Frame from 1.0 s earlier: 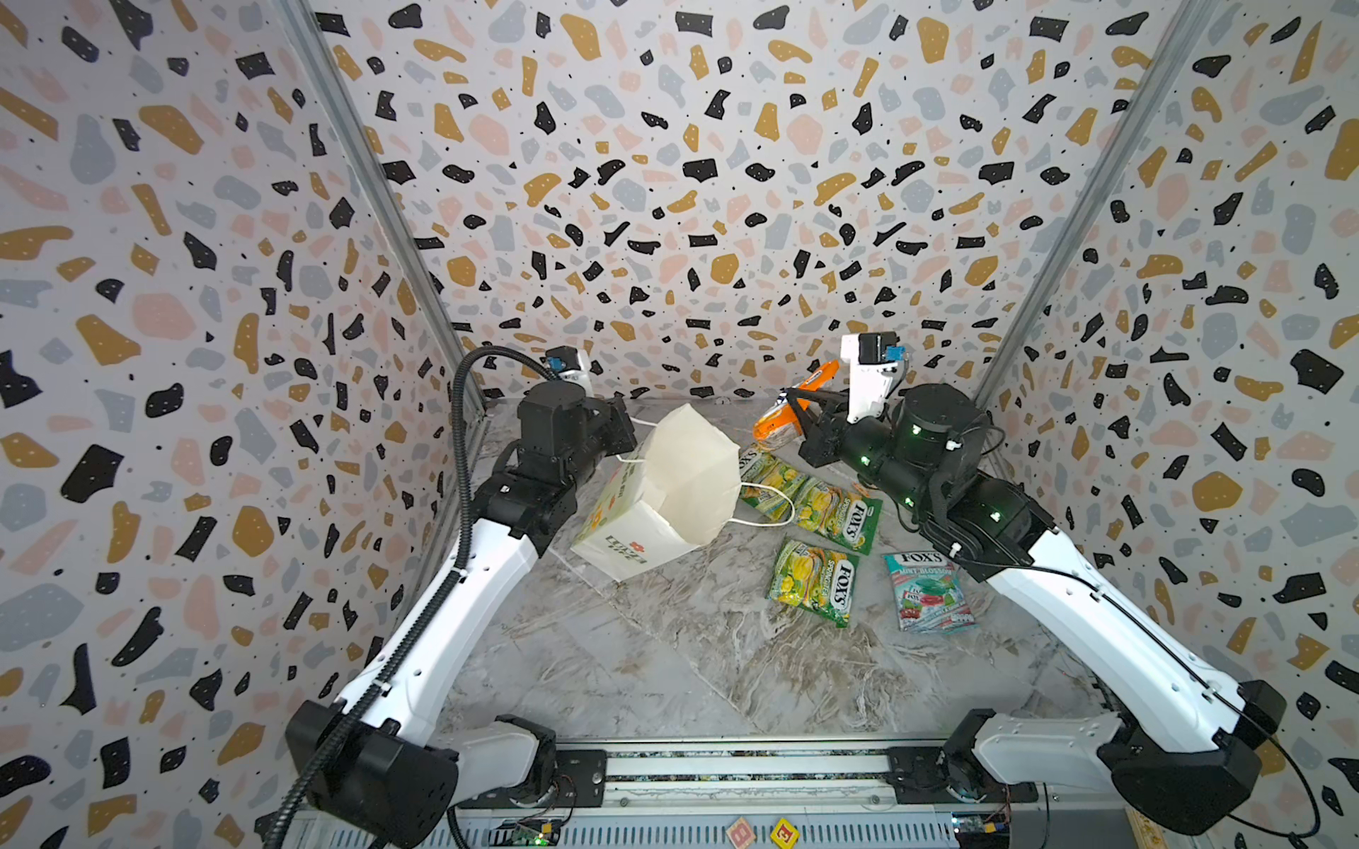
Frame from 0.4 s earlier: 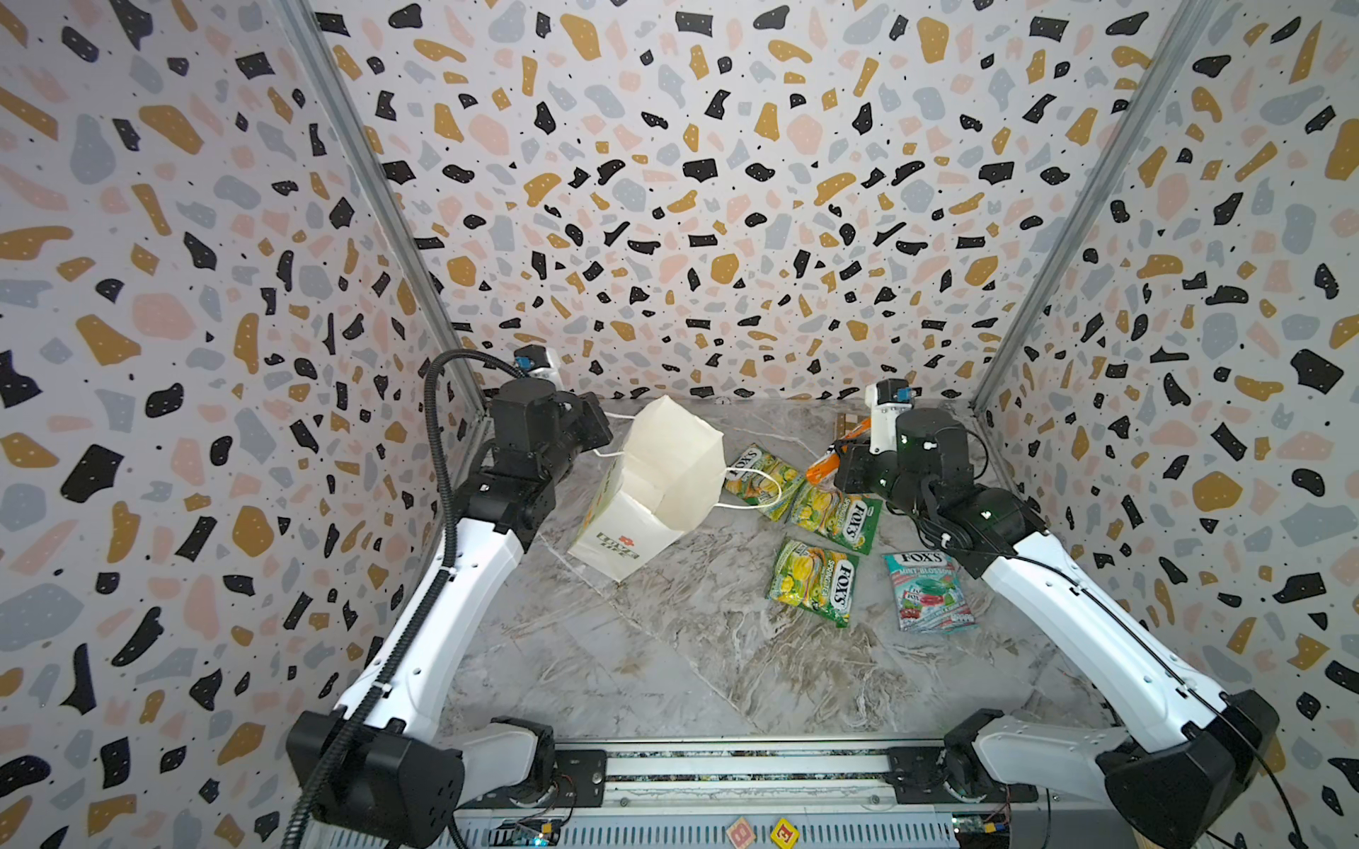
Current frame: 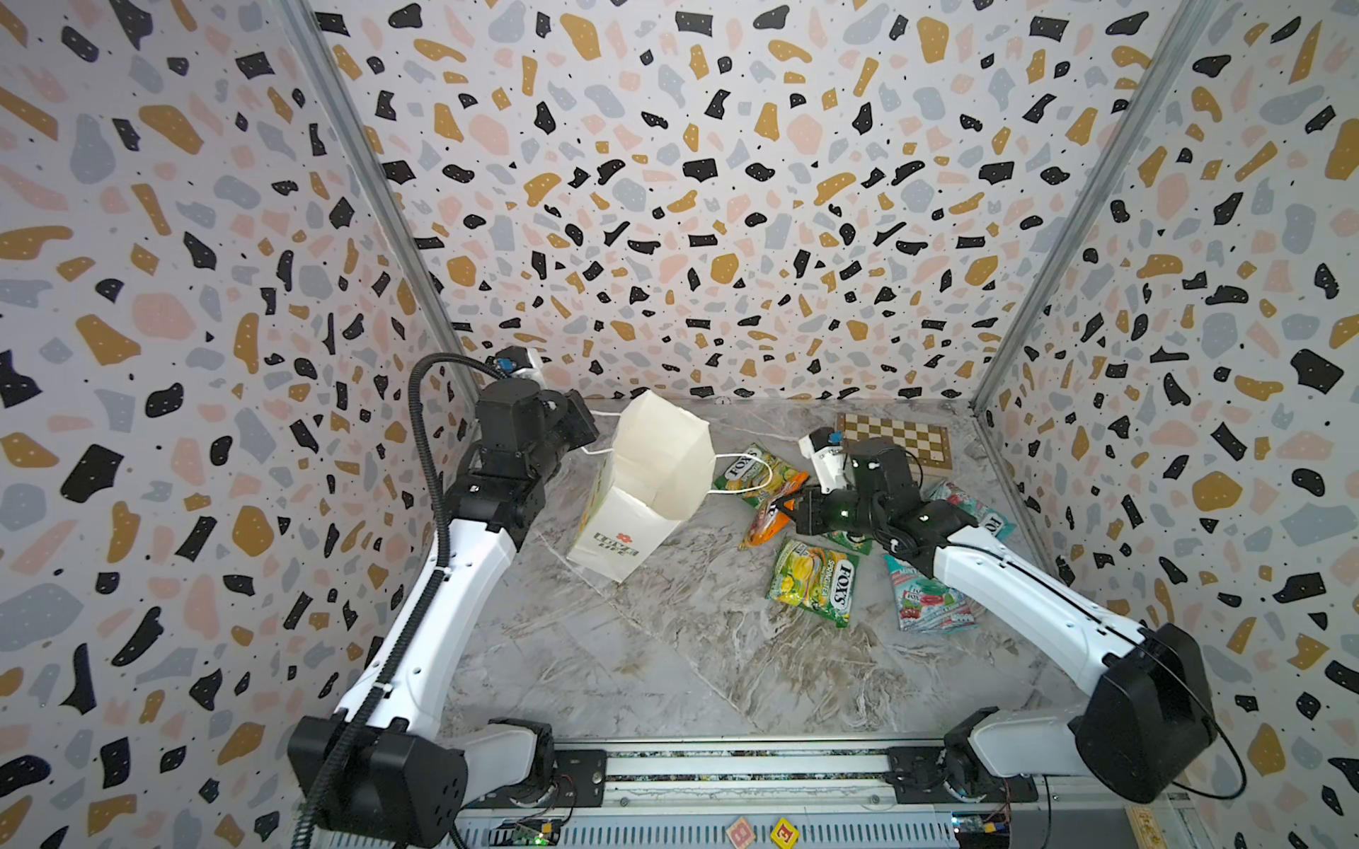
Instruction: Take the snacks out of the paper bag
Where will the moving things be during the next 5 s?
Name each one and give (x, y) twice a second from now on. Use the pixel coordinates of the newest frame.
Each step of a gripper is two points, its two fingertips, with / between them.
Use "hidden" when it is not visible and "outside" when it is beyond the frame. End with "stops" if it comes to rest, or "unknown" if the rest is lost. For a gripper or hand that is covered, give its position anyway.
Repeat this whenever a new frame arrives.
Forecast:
white paper bag: (643, 484) (641, 484) (643, 484) (644, 485) (645, 488) (660, 480) (681, 467) (672, 461) (651, 459) stops
orange snack packet: (775, 512) (733, 541) (732, 551) stops
robot's left gripper: (581, 400)/(582, 399) (577, 399)/(578, 399) (580, 400)/(581, 400) (582, 397)/(583, 397) (596, 387)/(597, 386) (659, 359)/(660, 359) (665, 356)/(666, 356) (617, 379)/(617, 379) (571, 385)/(590, 370) (525, 379)/(569, 357) (467, 437)/(520, 407)
robot's right gripper: (775, 504)/(776, 504) (738, 531)/(738, 531) (748, 539)/(762, 537) (770, 532)/(795, 527) (808, 513)/(836, 512) (825, 511)/(853, 513) (827, 510)/(855, 512) (827, 510)/(856, 511) (829, 509)/(858, 511) (848, 508)/(880, 511) (901, 502)/(939, 512)

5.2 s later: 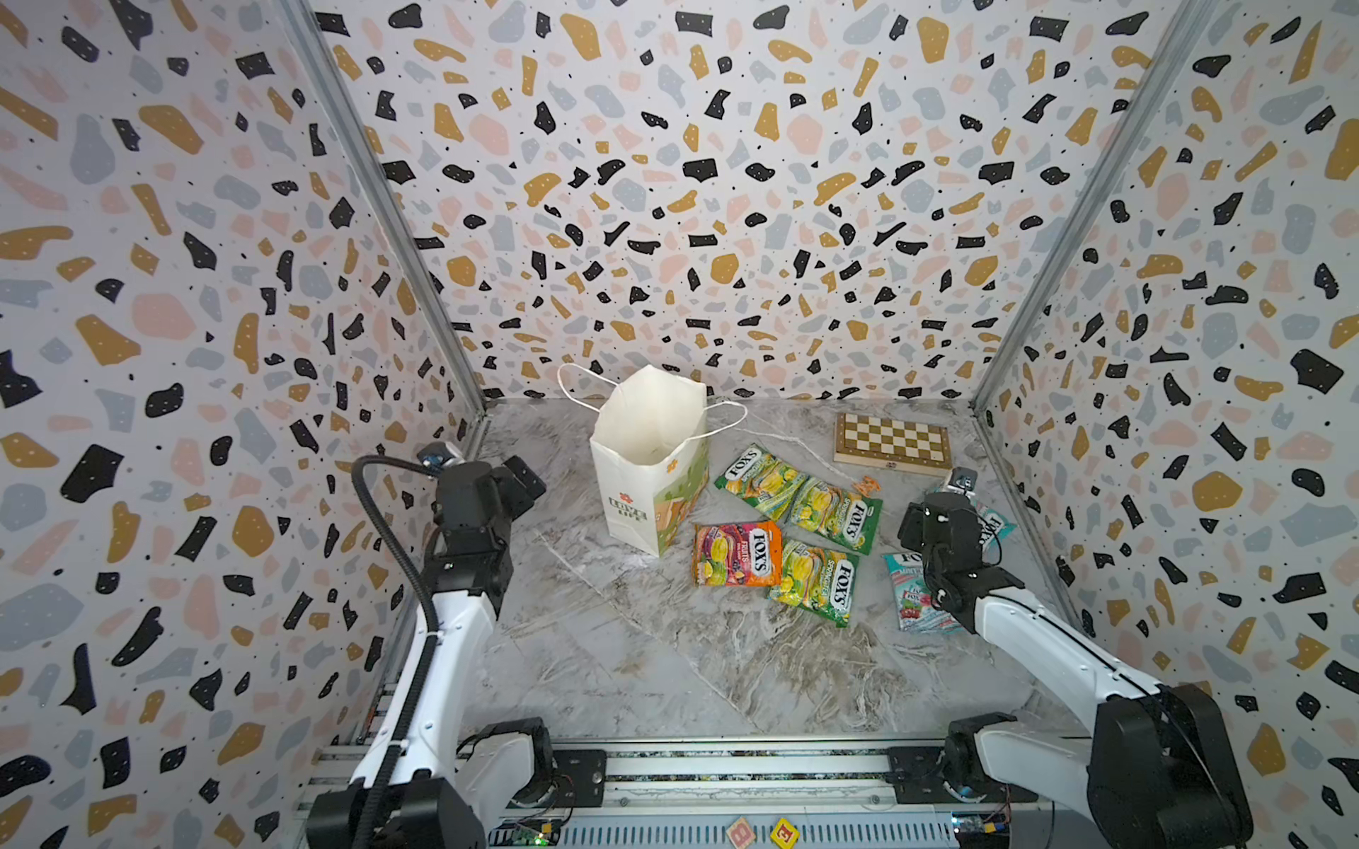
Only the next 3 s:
robot's left gripper: (470, 499)/(519, 463) (464, 558)/(510, 517) (463, 564)/(514, 531) (482, 552)/(536, 529) (512, 533)/(567, 521) (508, 535)/(564, 523) unknown

